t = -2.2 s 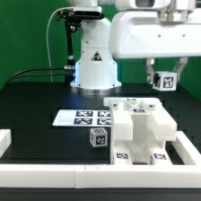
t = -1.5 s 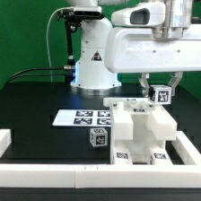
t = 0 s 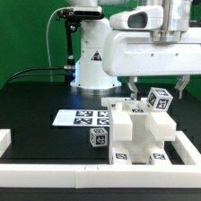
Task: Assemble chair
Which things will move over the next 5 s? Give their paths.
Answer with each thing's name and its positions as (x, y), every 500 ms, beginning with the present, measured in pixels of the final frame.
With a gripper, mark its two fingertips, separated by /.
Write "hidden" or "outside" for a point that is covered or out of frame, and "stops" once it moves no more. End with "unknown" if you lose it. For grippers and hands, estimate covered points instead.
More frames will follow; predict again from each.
white tagged cube nut: (160, 99) (160, 99) (160, 99) (159, 99) (161, 99) (163, 98) (164, 99) (164, 99) (164, 99) (169, 98) (172, 98)
white chair assembly: (139, 131) (139, 131) (139, 131) (139, 131) (143, 131) (145, 130) (145, 130) (145, 130) (145, 130) (148, 130) (152, 131)
gripper: (140, 100)/(172, 98) (142, 99)/(175, 98) (147, 103)/(168, 102) (150, 103)/(164, 102) (153, 102)/(168, 103) (155, 102)/(174, 104) (148, 95)/(184, 93) (151, 96)/(183, 92) (157, 103)/(181, 98) (163, 101)/(177, 100) (164, 101)/(180, 102)

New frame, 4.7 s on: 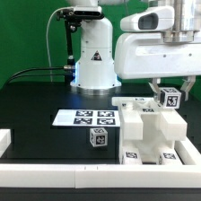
white tagged cube nut: (171, 98) (174, 98) (176, 99) (176, 99) (176, 99) (178, 99) (181, 99) (182, 99) (179, 100) stops
white chair assembly: (149, 130) (155, 131) (158, 131) (158, 131) (158, 131) (158, 131) (159, 131) (161, 130) (159, 131) stops
gripper: (164, 102)/(179, 101) (166, 101)/(182, 102) (168, 101)/(183, 103) (164, 99)/(199, 97) (164, 99)/(192, 93) (169, 98)/(186, 95) (172, 97)/(187, 96) (177, 96)/(192, 97) (175, 96)/(194, 98) (164, 96)/outside (164, 99)/(197, 97)

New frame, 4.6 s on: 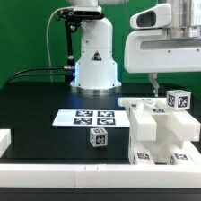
gripper: (164, 96)/outside (166, 99)/(198, 97) (174, 99)/(190, 99) (179, 98)/(193, 100) (180, 98)/(194, 100) (166, 98)/outside (165, 101)/(199, 99) (175, 100)/(191, 100) (177, 99)/(192, 101) (177, 99)/(197, 101) (164, 101)/(199, 100)

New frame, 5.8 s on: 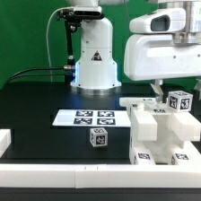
gripper: (166, 102)/(192, 100) (173, 101)/(189, 101) (177, 100)/(190, 102) (168, 99)/(194, 103) (160, 99)/(198, 99) (163, 101)/(190, 100) (169, 100)/(185, 100) (174, 99)/(187, 101) (175, 98)/(183, 102) (181, 98)/(182, 103) (171, 95)/(193, 102)

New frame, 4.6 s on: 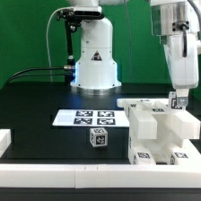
gripper: (180, 98)/(182, 104) (170, 94)/(196, 101) (163, 97)/(197, 100) (167, 98)/(189, 99) (172, 98)/(185, 100) (176, 98)/(183, 101) (178, 98)/(181, 101) (178, 97)/(181, 104) (176, 96)/(181, 105) (158, 85)/(172, 91) (136, 81)/(157, 84)

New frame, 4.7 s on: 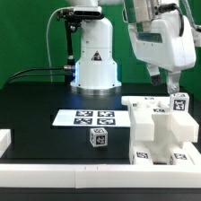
gripper: (158, 85)/(172, 92) (119, 79)/(146, 79) (114, 82)/(147, 78) (95, 96)/(129, 87) (75, 108)/(105, 99) (69, 113)/(99, 104) (73, 126)/(103, 120) (70, 122)/(101, 116) (69, 119)/(96, 120) (82, 124)/(95, 134) (93, 134)/(101, 145)

